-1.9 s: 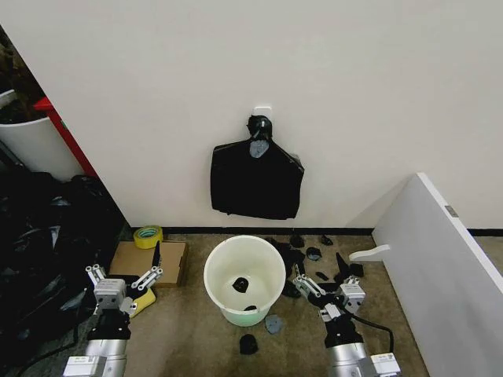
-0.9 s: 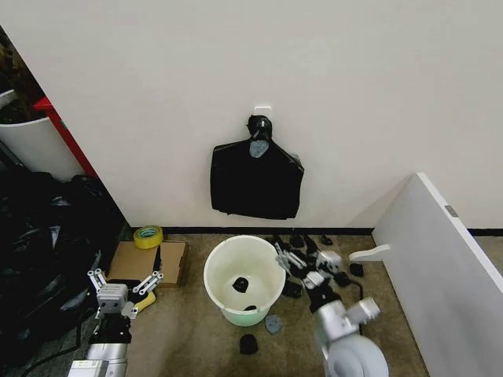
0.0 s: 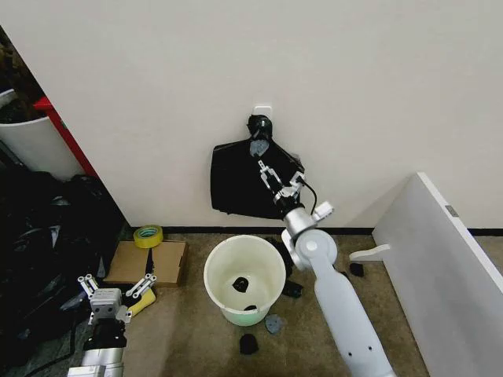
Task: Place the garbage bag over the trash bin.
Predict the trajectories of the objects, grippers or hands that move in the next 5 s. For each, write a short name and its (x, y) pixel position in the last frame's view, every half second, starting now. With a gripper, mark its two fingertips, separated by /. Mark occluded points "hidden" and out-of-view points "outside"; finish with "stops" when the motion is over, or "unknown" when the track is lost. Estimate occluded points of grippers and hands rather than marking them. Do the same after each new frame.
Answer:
black garbage bag: (257, 174) (257, 174) (258, 174) (258, 174) (258, 174) (259, 174) (260, 183) (260, 192) (263, 200) stops
robot's left gripper: (101, 251)/(148, 251) (100, 249)/(146, 250) (97, 246)/(144, 248) (98, 247)/(145, 249) (100, 246)/(147, 248) (112, 245)/(157, 247) (115, 244)/(159, 247) (119, 243)/(162, 246) (124, 243)/(167, 247) (130, 243)/(172, 248) (198, 208)/(234, 227)
robot's right gripper: (266, 166)/(256, 153) (267, 154)/(259, 141) (259, 148)/(256, 143) (260, 146)/(260, 146) (260, 166)/(260, 166) (266, 208)/(266, 208) (266, 237)/(265, 238) (267, 267)/(267, 267) (266, 297)/(266, 297) (268, 303)/(267, 303) (278, 269)/(278, 269)

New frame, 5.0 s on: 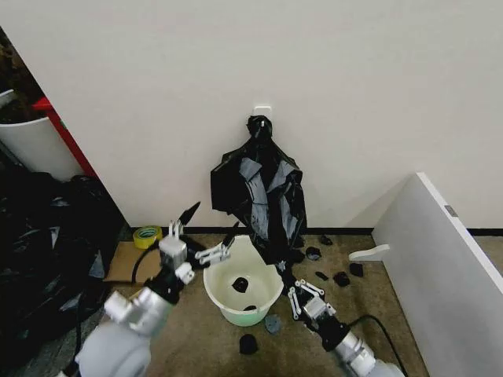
black garbage bag: (264, 198) (260, 196) (262, 196) (263, 196) (263, 196) (261, 195) (259, 195) (259, 195) (259, 195) (259, 197) (259, 208)
robot's left gripper: (198, 208)/(234, 227) (215, 202)/(245, 216) (234, 201)/(262, 216) (249, 201)/(266, 209) (257, 206)/(259, 207) (249, 201)/(250, 201) (248, 204)/(248, 204) (242, 204)/(242, 204) (243, 202)/(243, 202) (240, 206)/(241, 206) (224, 214)/(224, 214)
robot's right gripper: (278, 269)/(278, 269) (268, 266)/(268, 266) (274, 263)/(274, 263) (278, 260)/(277, 260) (279, 259)/(279, 259) (297, 251)/(289, 256) (307, 225)/(284, 238) (286, 207)/(260, 223) (277, 212)/(266, 219) (274, 214)/(274, 214) (288, 237)/(288, 237)

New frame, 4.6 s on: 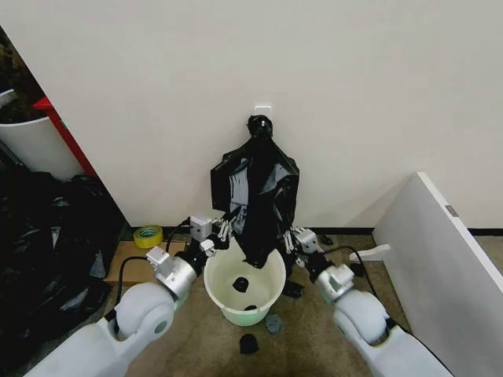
black garbage bag: (259, 197) (259, 211) (252, 241) (246, 261) (239, 241) (255, 251) (251, 261) (247, 273) (243, 282) (243, 289) (242, 291)
robot's left gripper: (237, 209)/(237, 209) (220, 216)/(220, 216) (214, 230)/(214, 230) (213, 242)/(213, 242) (203, 205)/(203, 205) (226, 229)/(226, 229) (221, 245)/(221, 245) (205, 258)/(205, 258) (192, 281)/(193, 281) (190, 291)/(190, 291) (188, 280)/(189, 280)
robot's right gripper: (278, 218)/(278, 218) (290, 242)/(289, 242) (280, 263)/(279, 263) (271, 289)/(270, 289) (275, 249)/(274, 249) (291, 258)/(291, 258) (284, 273)/(284, 273) (289, 287)/(289, 287) (286, 297)/(286, 297) (285, 305)/(285, 305) (287, 305)/(287, 305)

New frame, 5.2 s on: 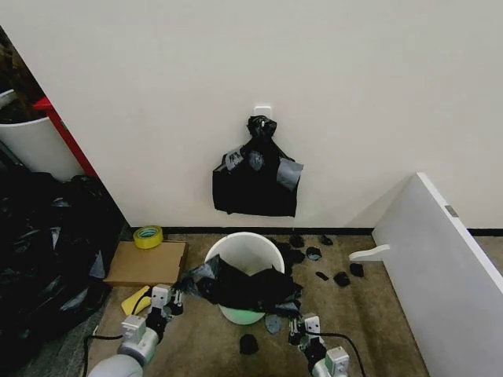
black garbage bag: (241, 288) (238, 292) (235, 294) (235, 294) (235, 294) (235, 294) (235, 294) (232, 298) (234, 296) (238, 287) (242, 277)
pale green trash bin: (244, 277) (244, 279) (244, 279) (244, 279) (244, 279) (244, 279) (244, 279) (241, 283) (245, 282) (254, 277) (263, 272)
robot's left gripper: (184, 278)/(185, 278) (155, 279)/(173, 282) (141, 276)/(172, 284) (131, 257)/(164, 267) (125, 256)/(163, 265) (124, 261)/(163, 269) (129, 260)/(168, 269) (129, 261)/(168, 269) (129, 260)/(168, 268) (131, 255)/(170, 263) (126, 253)/(165, 260)
robot's right gripper: (287, 304)/(287, 304) (298, 310)/(283, 316) (306, 310)/(279, 327) (312, 293)/(286, 319) (312, 247)/(291, 266) (277, 244)/(260, 260) (259, 239)/(247, 253) (248, 248)/(244, 253) (262, 244)/(262, 244) (296, 246)/(295, 246) (296, 257)/(295, 257)

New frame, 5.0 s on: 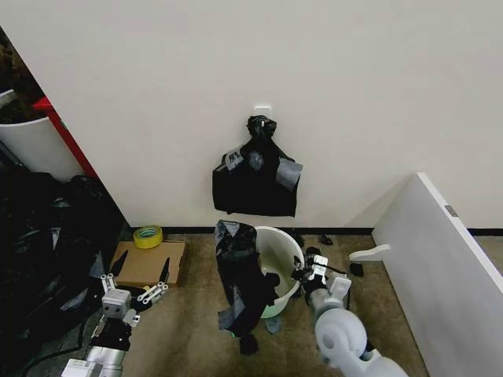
black garbage bag: (242, 277) (229, 284) (233, 280) stops
pale green trash bin: (263, 272) (249, 276) stops
robot's left gripper: (126, 253)/(165, 260) (121, 251)/(161, 256) (124, 252)/(163, 257) (118, 253)/(157, 257) (127, 259)/(163, 263) (129, 260)/(164, 264) (130, 260)/(165, 264) (140, 259)/(173, 265) (184, 261)/(212, 272) (195, 260)/(222, 265) (208, 269)/(233, 271)
robot's right gripper: (296, 257)/(295, 257) (279, 261)/(278, 261) (288, 263)/(283, 262) (311, 249)/(288, 250) (249, 259)/(221, 275) (228, 253)/(205, 269) (223, 265)/(215, 271) (232, 265)/(232, 265) (242, 261)/(242, 261) (241, 263)/(241, 263) (244, 265)/(244, 265)

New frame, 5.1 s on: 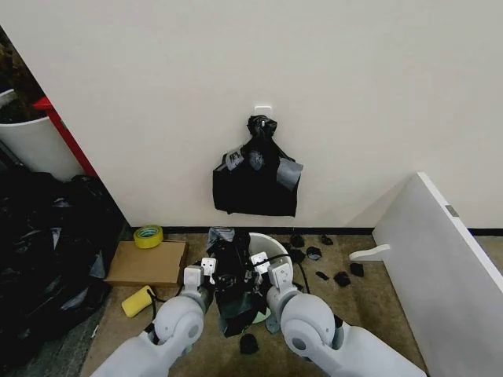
black garbage bag: (237, 282) (234, 280) (234, 276) (235, 265) (242, 263) (247, 266) (246, 265) (247, 261) (251, 267) (254, 270) (254, 271)
pale green trash bin: (252, 277) (249, 277) (247, 276) (238, 270) (239, 277) (239, 281) (238, 277) (238, 273) (241, 279) (243, 283) (243, 284)
robot's left gripper: (209, 269)/(234, 272) (211, 272)/(224, 272) (210, 273)/(211, 273) (201, 262)/(202, 262) (195, 260)/(196, 260) (202, 260)/(202, 260) (201, 260)/(202, 260) (199, 259)/(200, 259) (205, 262)/(206, 262) (207, 263)/(208, 263) (207, 266)/(208, 266)
robot's right gripper: (245, 265)/(244, 265) (246, 267)/(246, 267) (249, 267)/(249, 267) (268, 251)/(268, 251) (274, 240)/(274, 240) (297, 260)/(297, 260) (303, 250)/(294, 251) (320, 249)/(297, 259) (280, 283)/(261, 316) (273, 293)/(266, 306) (270, 306)/(270, 306)

